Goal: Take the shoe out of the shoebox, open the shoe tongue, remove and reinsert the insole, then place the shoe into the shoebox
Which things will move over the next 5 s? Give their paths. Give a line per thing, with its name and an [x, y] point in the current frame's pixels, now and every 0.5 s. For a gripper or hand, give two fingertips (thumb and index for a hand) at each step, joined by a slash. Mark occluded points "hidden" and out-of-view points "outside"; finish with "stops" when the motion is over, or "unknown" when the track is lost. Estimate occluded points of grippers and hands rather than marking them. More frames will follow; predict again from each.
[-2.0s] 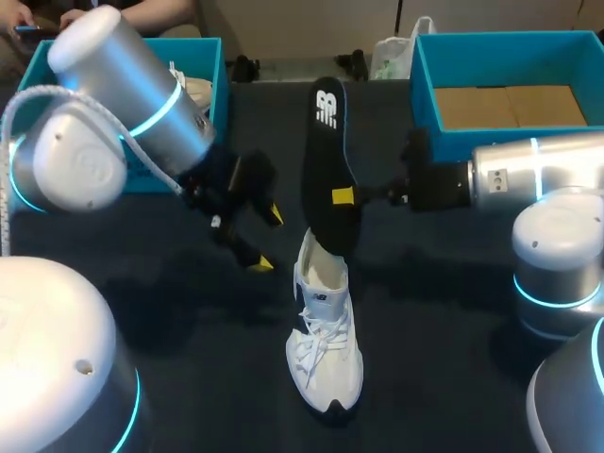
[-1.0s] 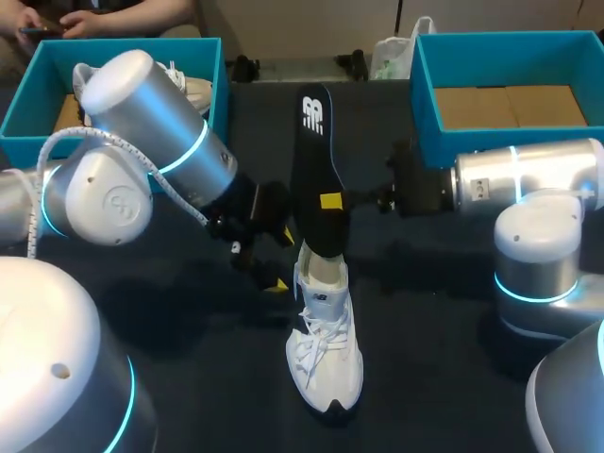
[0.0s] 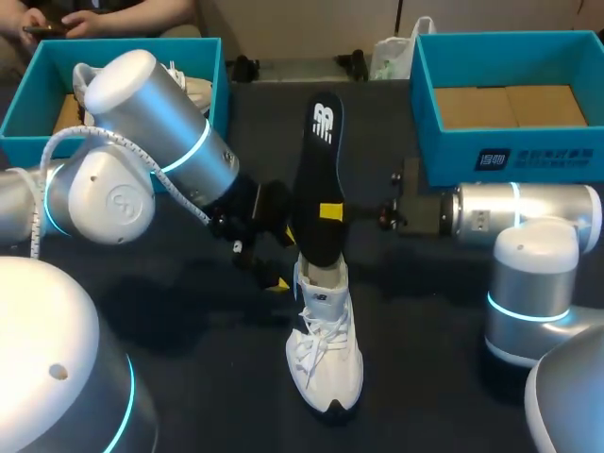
black insole: [320, 182] [315, 187] [317, 195] [319, 203] [321, 216] [321, 229] [319, 235] [316, 233] [312, 230] stops
robot's right gripper: [321, 212]/[321, 212] [314, 216]/[315, 216] [319, 223]/[319, 223] [319, 232]/[319, 232] [321, 248]/[321, 247] [321, 264]/[322, 264] [317, 273]/[317, 272] [314, 272]/[314, 268] [313, 269]/[312, 264] [310, 264]/[310, 257] [310, 264]/[311, 258]

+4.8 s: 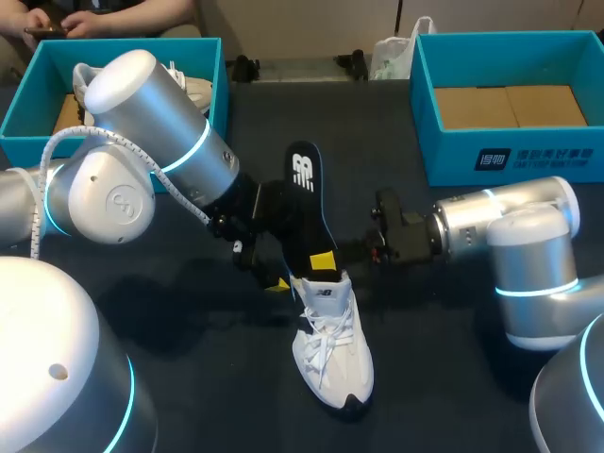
black insole: [311, 226] [315, 224] [316, 224] [318, 230] [323, 253] [323, 254] [324, 255] [325, 256] [325, 265] [326, 275] [327, 283]
robot's right gripper: [311, 265]/[311, 258] [308, 260]/[310, 253] [305, 247]/[306, 242] [303, 243]/[303, 242] [308, 272]/[308, 271] [305, 280]/[306, 277] [303, 263]/[305, 258] [306, 247]/[307, 245] [308, 265]/[308, 265] [307, 281]/[307, 281] [301, 268]/[304, 261]

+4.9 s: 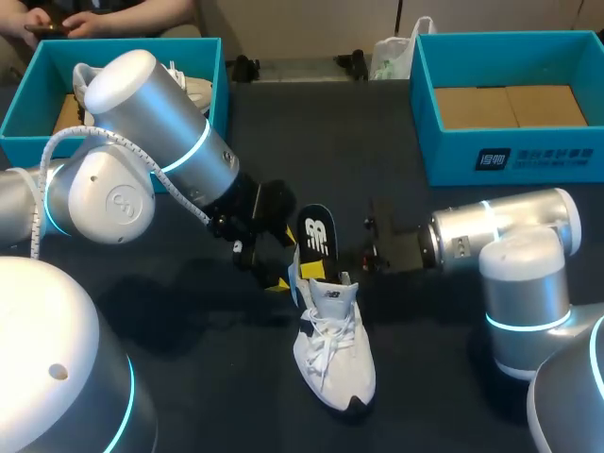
black insole: [327, 282] [328, 285] [329, 296] [330, 308] [334, 306] [338, 312] [339, 320] [340, 320] [341, 314] stops
robot's right gripper: [301, 274]/[305, 267] [304, 255]/[307, 251] [307, 270]/[307, 270] [304, 281]/[306, 278] [303, 265]/[309, 254] [307, 261]/[308, 260] [309, 279]/[309, 279] [306, 275]/[312, 270] [310, 267]/[320, 259] [318, 258]/[331, 251] [336, 238]/[351, 233]

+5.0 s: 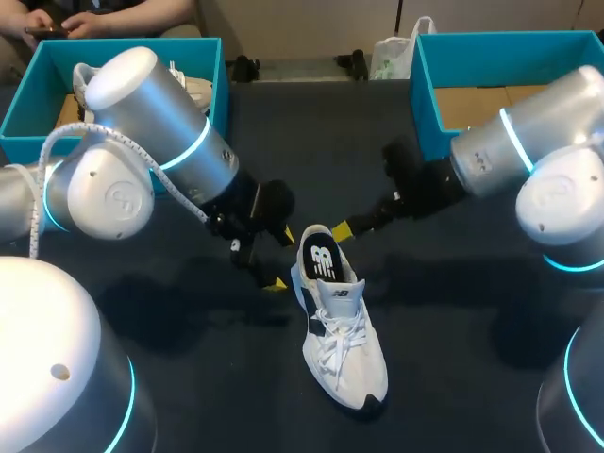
robot's left gripper: [288, 247]/[281, 286] [259, 216]/[246, 252] [212, 166]/[195, 201] [165, 106]/[138, 141] [160, 93]/[131, 125] stops
robot's right gripper: [336, 238]/[351, 233] [351, 212]/[371, 211] [340, 199]/[359, 198] [313, 208]/[330, 208] [304, 220]/[304, 220] [310, 226]/[310, 226] [312, 249]/[312, 249] [319, 249]/[319, 249] [323, 257]/[323, 257] [326, 278]/[326, 278] [328, 289]/[328, 289]

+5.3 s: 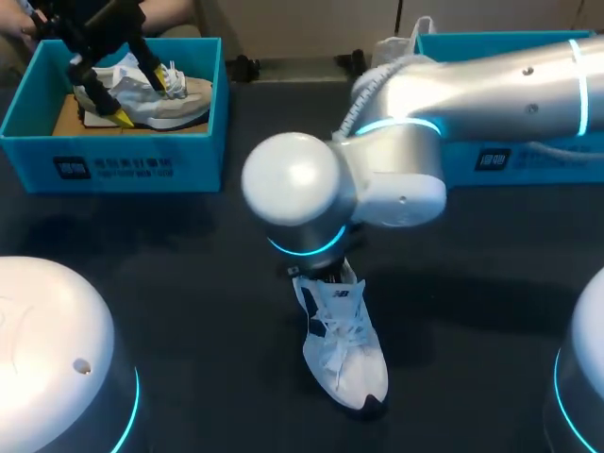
hand on the left: [45, 21]/[33, 42] [31, 18]/[25, 42] [31, 18]/[25, 42] [31, 18]/[25, 42] [34, 18]/[26, 41] [44, 19]/[28, 41] stops
robot's right gripper: [325, 275]/[325, 275] [329, 261]/[329, 261] [317, 262]/[317, 262] [318, 250]/[318, 250] [323, 261]/[323, 261] [323, 281]/[323, 281] [319, 259]/[319, 259] [311, 246]/[311, 246] [313, 258]/[313, 258] [319, 279]/[319, 279] [322, 275]/[322, 275]

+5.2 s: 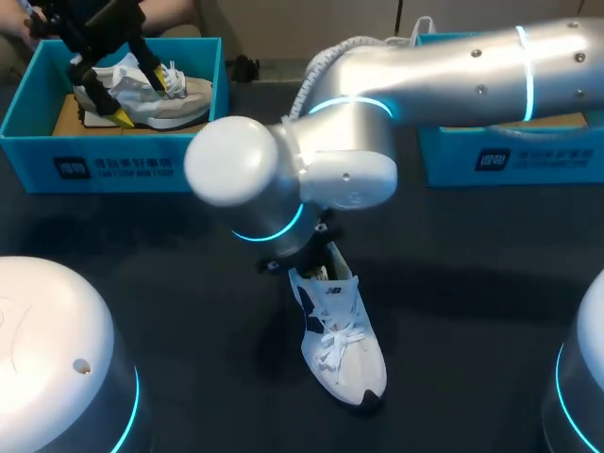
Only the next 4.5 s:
robot's right gripper: [314, 270]/[314, 270] [324, 282]/[324, 282] [325, 279]/[325, 279] [333, 281]/[333, 281] [324, 290]/[338, 283] [307, 294]/[352, 273] [308, 290]/[355, 270] [307, 297]/[356, 279] [308, 309]/[360, 292] [311, 330]/[368, 316]

